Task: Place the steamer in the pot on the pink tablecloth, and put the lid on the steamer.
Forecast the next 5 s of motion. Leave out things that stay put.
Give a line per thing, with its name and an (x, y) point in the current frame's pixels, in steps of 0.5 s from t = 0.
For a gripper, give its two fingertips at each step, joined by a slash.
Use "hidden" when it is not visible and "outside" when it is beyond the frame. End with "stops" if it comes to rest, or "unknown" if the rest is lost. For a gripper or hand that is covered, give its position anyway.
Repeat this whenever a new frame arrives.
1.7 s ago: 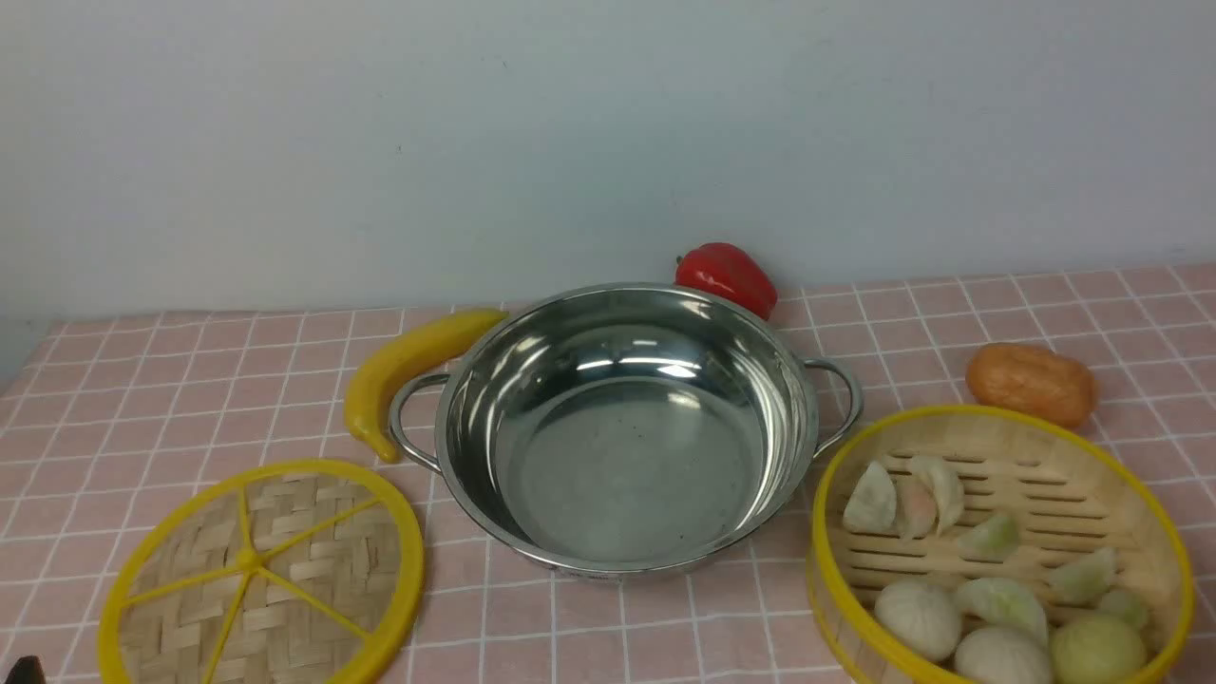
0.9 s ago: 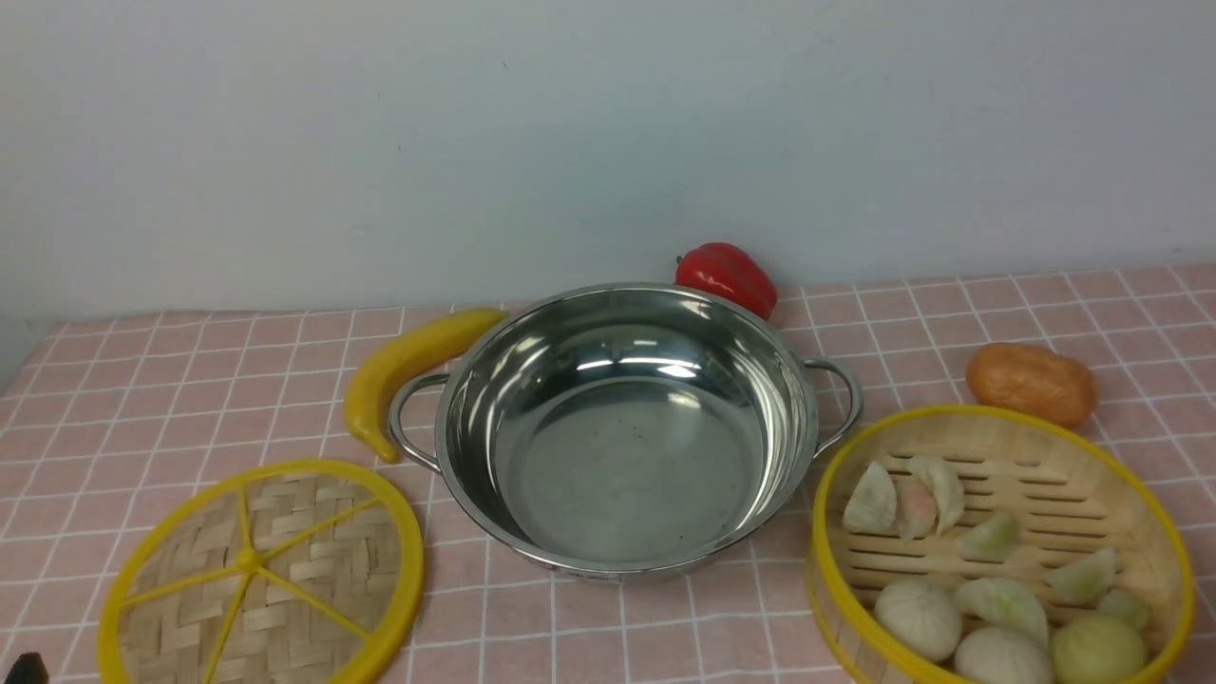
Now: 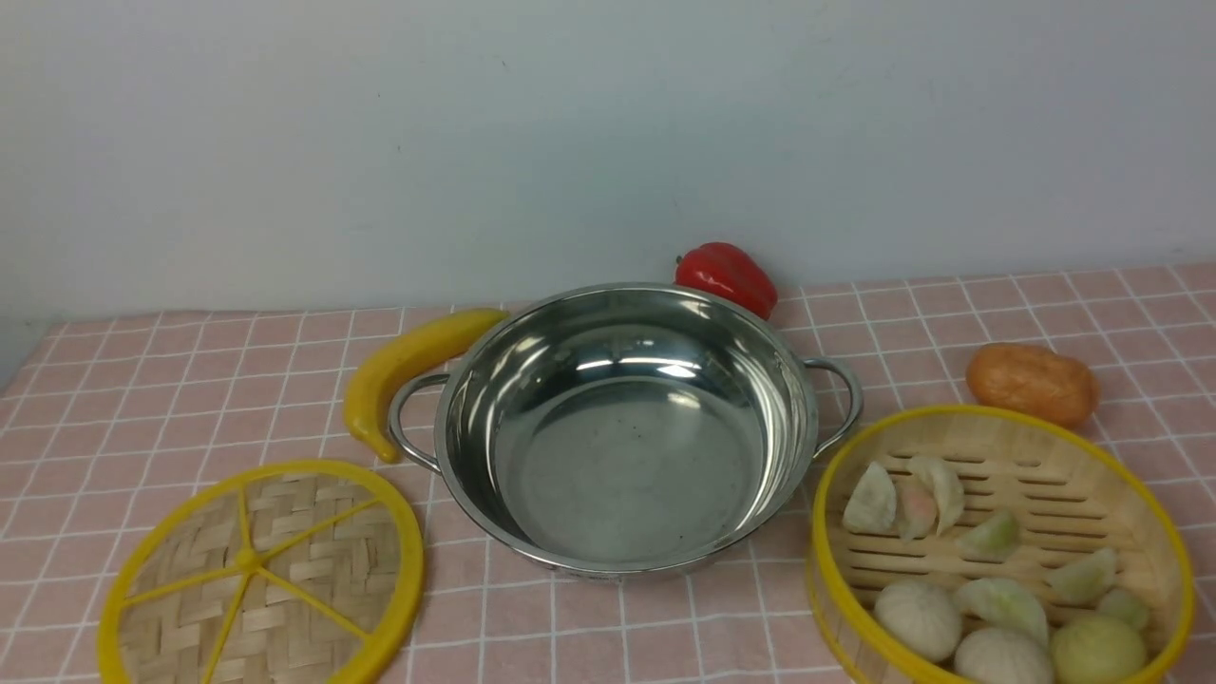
bamboo steamer with dumplings: (999, 560) (999, 560) (999, 560) (999, 560) (1018, 568) (868, 496) (717, 423) (605, 369) (626, 398) (624, 415) (625, 420)
robot's left gripper: outside outside outside/(5, 585) (9, 590)/(69, 583) (14, 578)/(74, 571) (15, 579)/(75, 572) (23, 578)/(81, 572) (24, 578)/(83, 572) (28, 567)/(86, 562) stops
robot's right gripper: outside outside outside (1172, 541)/outside (1178, 580)/(1191, 581) outside (755, 271)/(765, 269) (732, 307)/(742, 305) (754, 344)/(764, 341) (746, 352)/(755, 349) (739, 359)/(759, 354)

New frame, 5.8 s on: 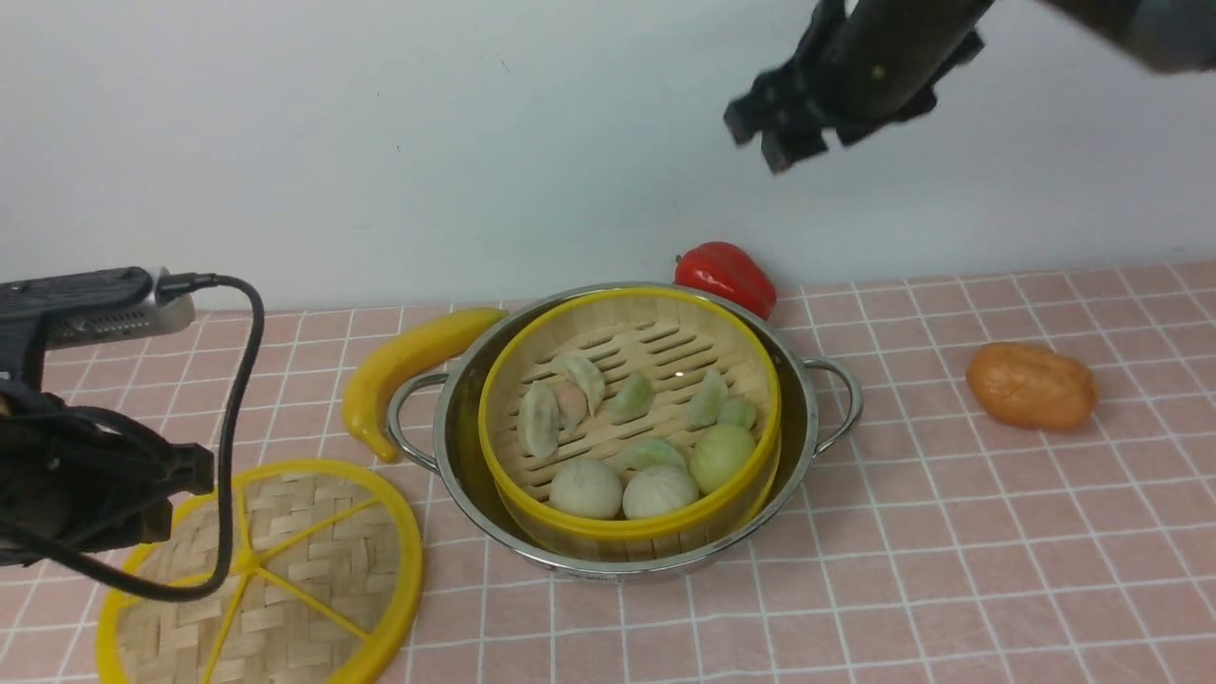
woven lid with yellow rim: (262, 587) (262, 587) (262, 587) (180, 401) (537, 366) (611, 385) (621, 394) (625, 395) stops
robot's left gripper: (107, 525)/(158, 518) (200, 542)/(243, 536) (245, 565)/(265, 562) (149, 368)/(174, 368) (578, 314)/(599, 322) (601, 339)/(620, 346) (612, 354)/(630, 362) (617, 348)/(635, 356) (619, 362)/(636, 370) (626, 334)/(648, 343) (581, 147)/(678, 188)
robot's right gripper: (779, 156)/(845, 135) outside outside outside outside outside outside outside outside outside outside

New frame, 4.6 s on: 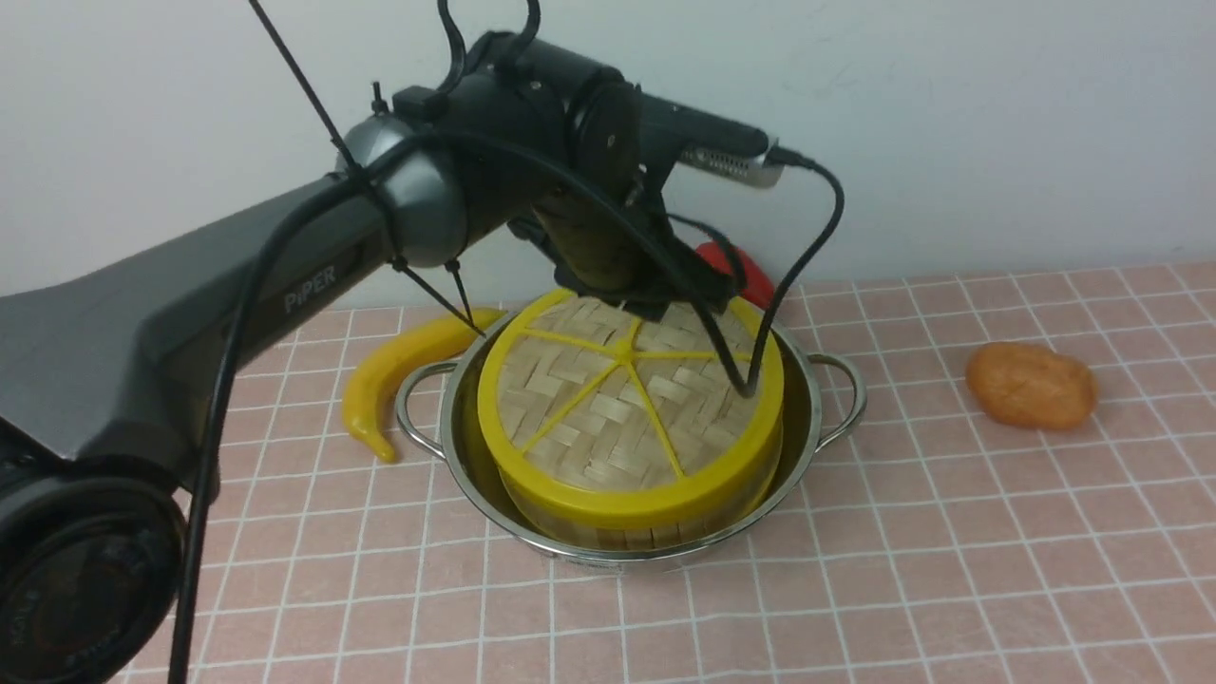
robot's left gripper: (627, 295)/(664, 310) (573, 29)/(684, 68) outside (153, 190)/(153, 190) (164, 232)/(165, 233) outside outside outside stops

